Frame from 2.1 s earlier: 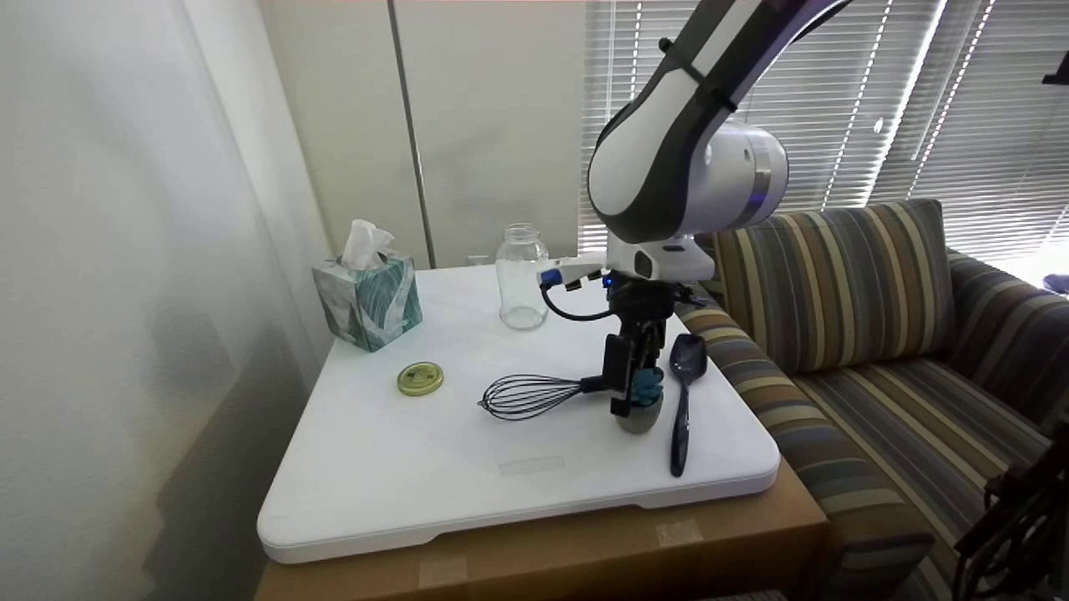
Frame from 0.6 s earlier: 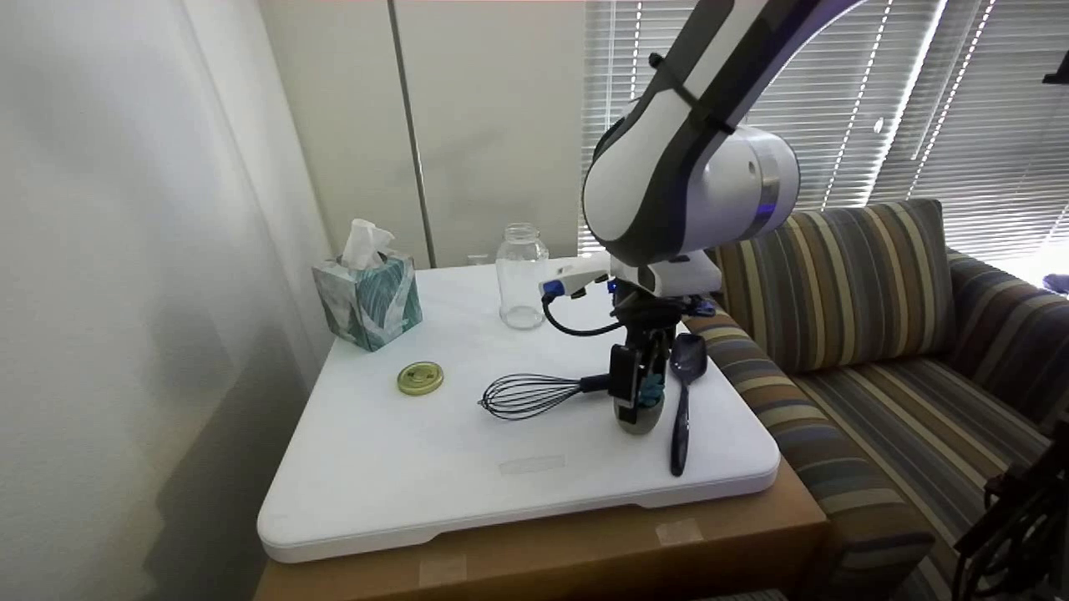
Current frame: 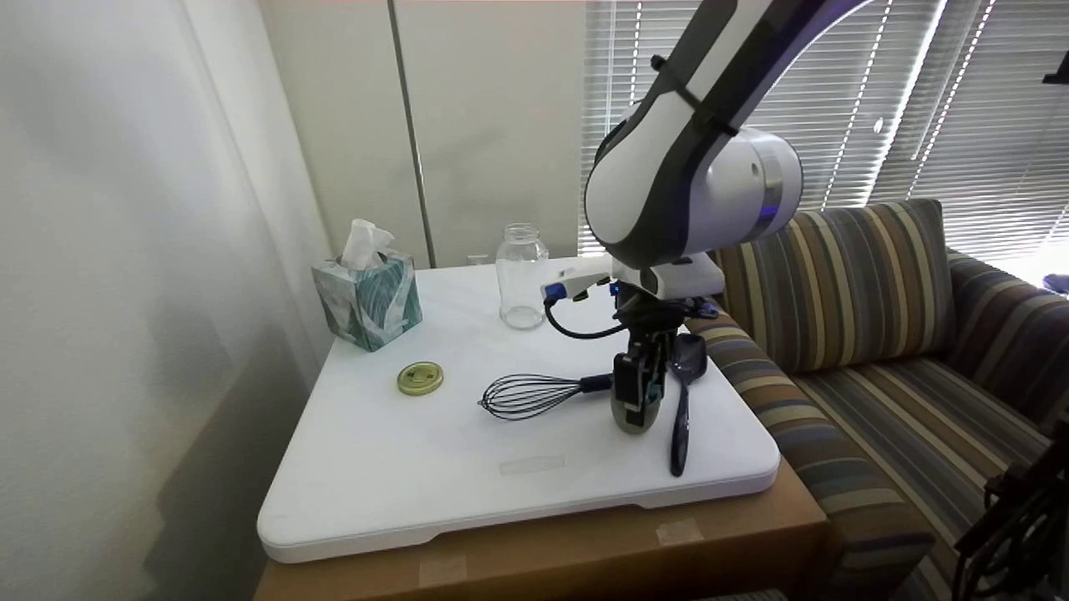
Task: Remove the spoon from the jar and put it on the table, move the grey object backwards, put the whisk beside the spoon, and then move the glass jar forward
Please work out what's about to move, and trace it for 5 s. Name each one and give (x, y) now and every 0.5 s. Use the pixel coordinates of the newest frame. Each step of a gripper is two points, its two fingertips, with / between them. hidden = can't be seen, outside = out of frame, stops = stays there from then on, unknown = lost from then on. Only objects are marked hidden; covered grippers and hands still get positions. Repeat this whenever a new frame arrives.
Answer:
small grey pot with blue succulent: (636, 401) (634, 377) (631, 353) (629, 325) (626, 291) (631, 268) (633, 273) (634, 274) (635, 273) (636, 281) (635, 282)
gripper: (640, 422)/(656, 398) (640, 417)/(657, 392) (639, 384)/(656, 362) (627, 345)/(650, 330) (615, 302)/(642, 296) (622, 276)/(649, 275) (631, 290)/(658, 289) (623, 283)/(650, 282) (626, 283)/(652, 280) (628, 292)/(655, 287) (624, 283)/(660, 274)

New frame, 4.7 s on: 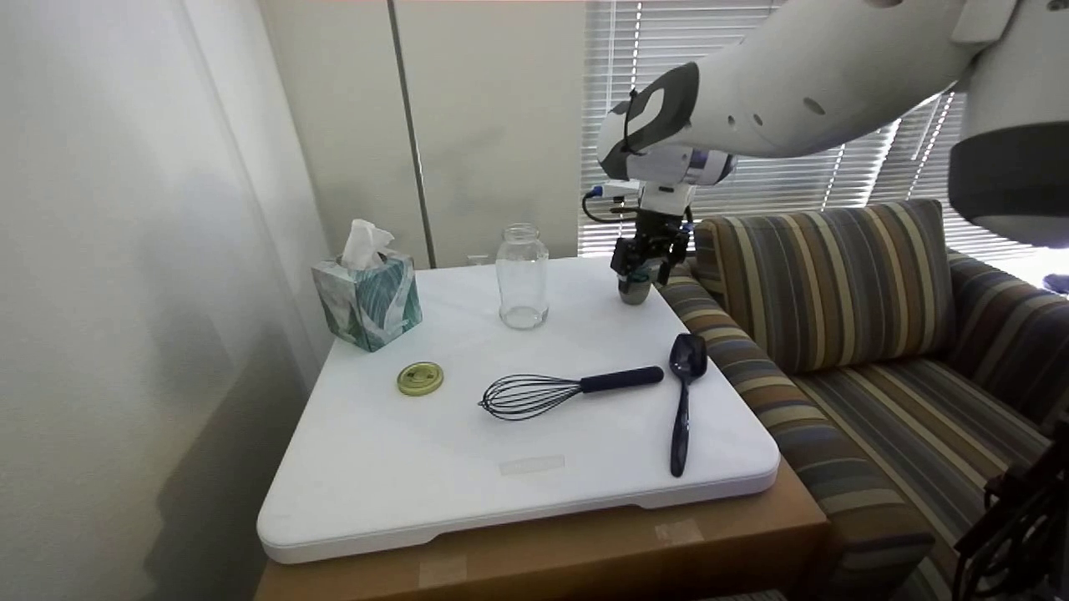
gripper: (627, 291)/(661, 284) (629, 276)/(667, 268) (609, 291)/(646, 281) (608, 314)/(624, 293) (642, 334)/(629, 310) (659, 338)/(632, 318) (650, 353)/(610, 332) (621, 391)/(586, 360) (591, 421)/(571, 369) (618, 392)/(596, 345) (628, 379)/(600, 342)

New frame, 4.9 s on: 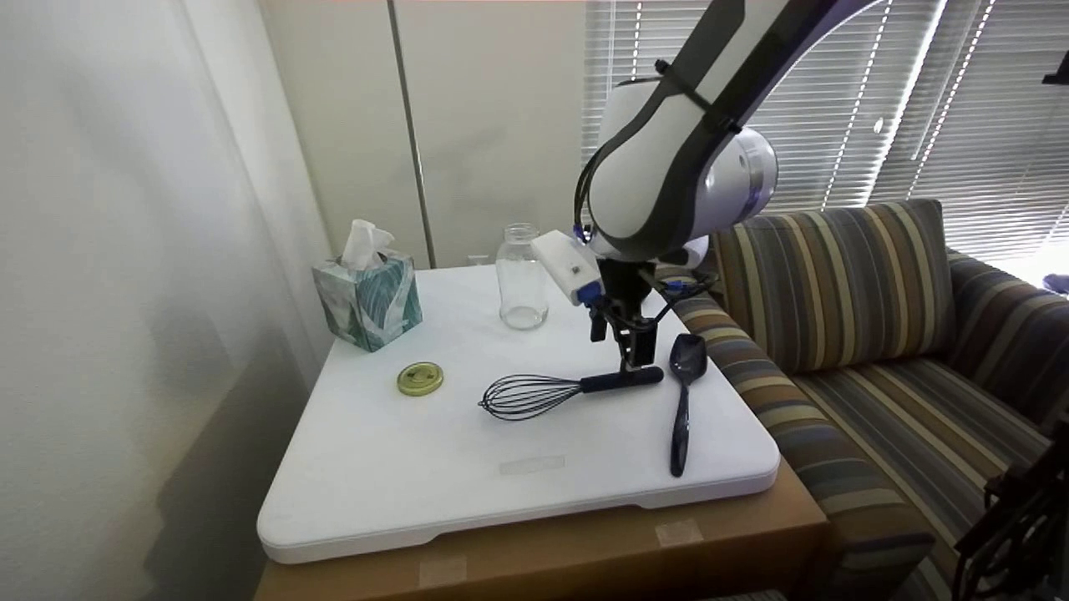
black whisk: (570, 391) (570, 391) (570, 391) (570, 392) (567, 389) (554, 366) (578, 357) (575, 362) (572, 372) (577, 373) (594, 372)
gripper: (628, 379)/(600, 342) (630, 404)/(604, 365) (627, 414)/(608, 382) (612, 399)/(605, 388) (612, 398)/(606, 388) (600, 369)/(593, 359) (626, 362)/(621, 354) (623, 370)/(619, 362) (604, 397)/(608, 389) (602, 399)/(610, 393) (598, 380)/(611, 378)

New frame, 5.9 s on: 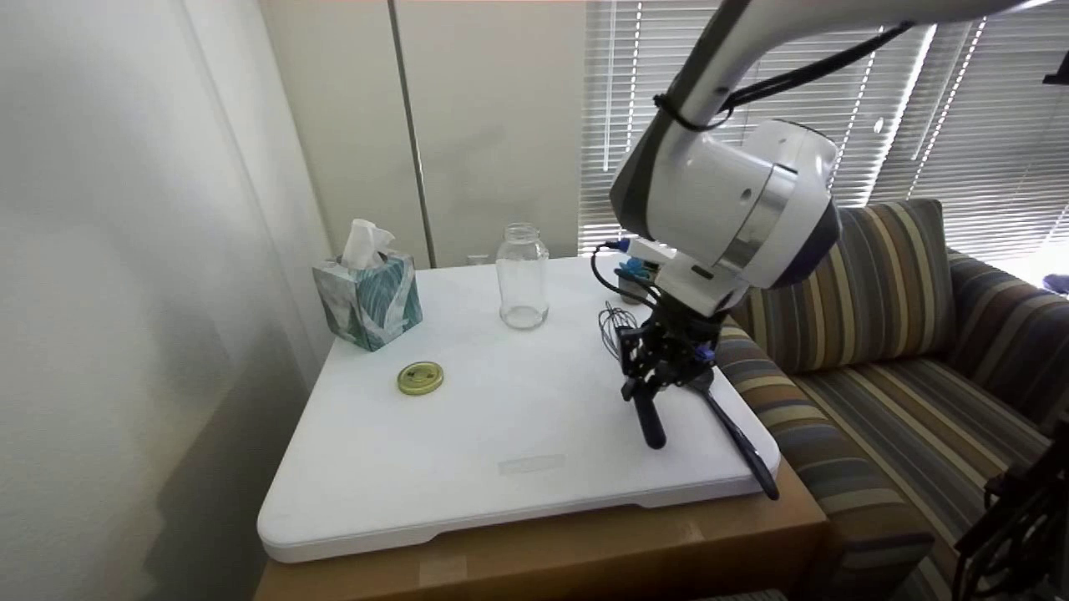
black whisk: (631, 372) (578, 370) (583, 374) (601, 372) (619, 371) stops
gripper: (633, 398)/(648, 401) (560, 392)/(576, 396) (575, 403)/(590, 406) (604, 398)/(618, 401) (625, 396)/(639, 397) (623, 385)/(664, 384) (615, 361)/(666, 360) (609, 329)/(658, 324) (576, 282)/(619, 262) (572, 284)/(611, 258) (568, 313)/(597, 280)

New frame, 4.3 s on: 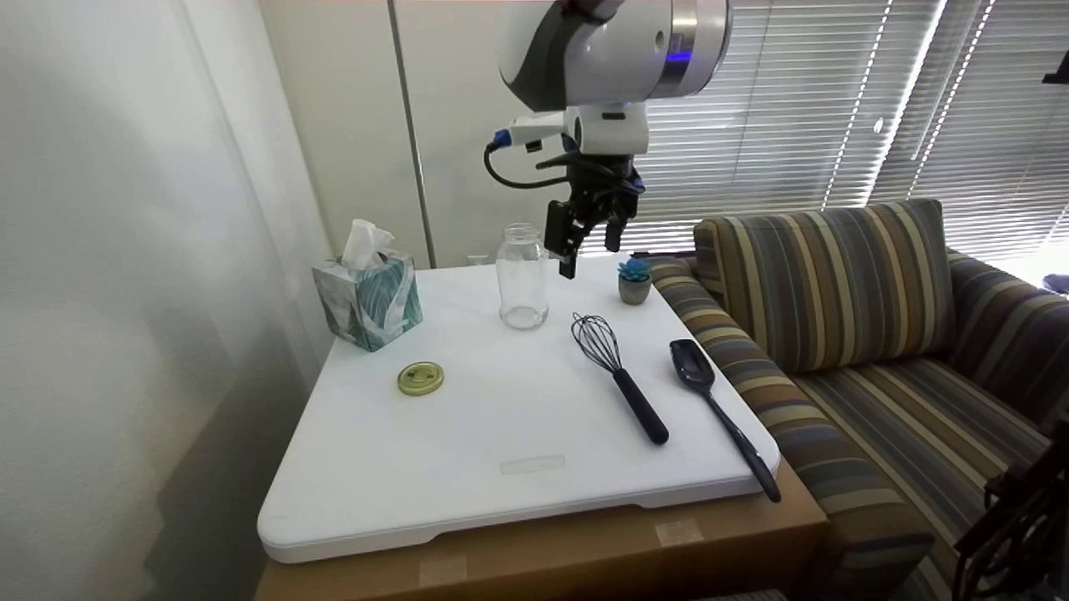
gripper: (571, 274)/(611, 250) (566, 316)/(597, 283) (579, 288)/(602, 258) (596, 218)/(600, 198) (585, 239)/(590, 218) (574, 246)/(576, 219) (550, 220)/(547, 195) (537, 229)/(531, 208) (526, 243)/(521, 221) (530, 258)/(523, 236) (534, 269)/(528, 247)

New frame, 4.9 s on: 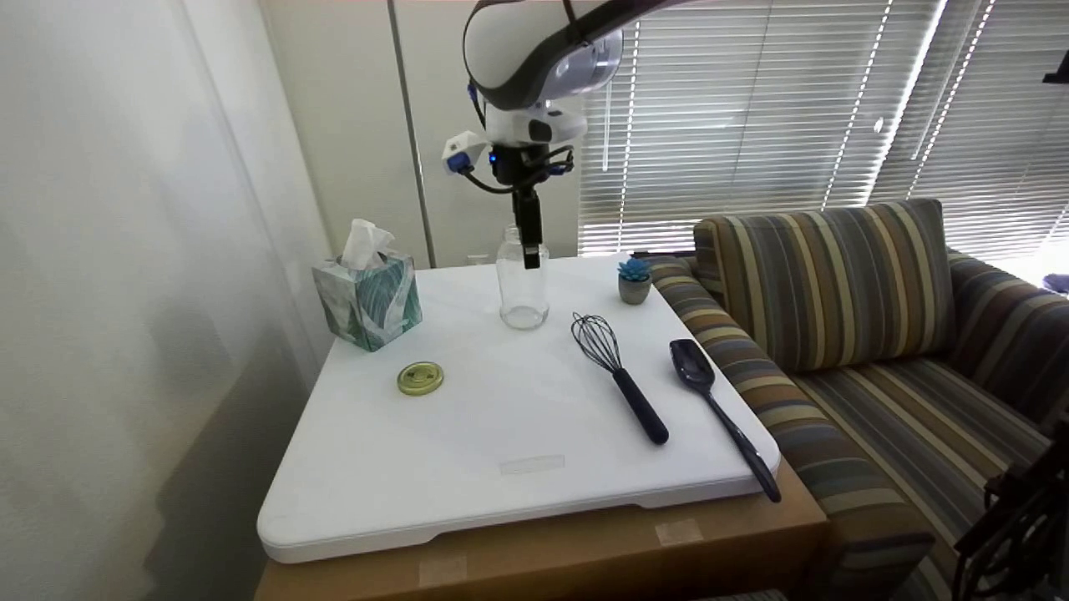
clear glass jar: (523, 279) (529, 282) (531, 287) (526, 296) (521, 305) (504, 328) (517, 341) (538, 346) (547, 350) stops
gripper: (534, 268)/(527, 245) (538, 280)/(534, 263) (538, 279)/(536, 274) (535, 283)/(534, 278) (529, 297)/(528, 293) (506, 323)/(504, 319) (516, 336)/(515, 331) (538, 333)/(537, 330) (546, 335)/(546, 333) (522, 347)/(524, 343) (517, 364)/(521, 357)

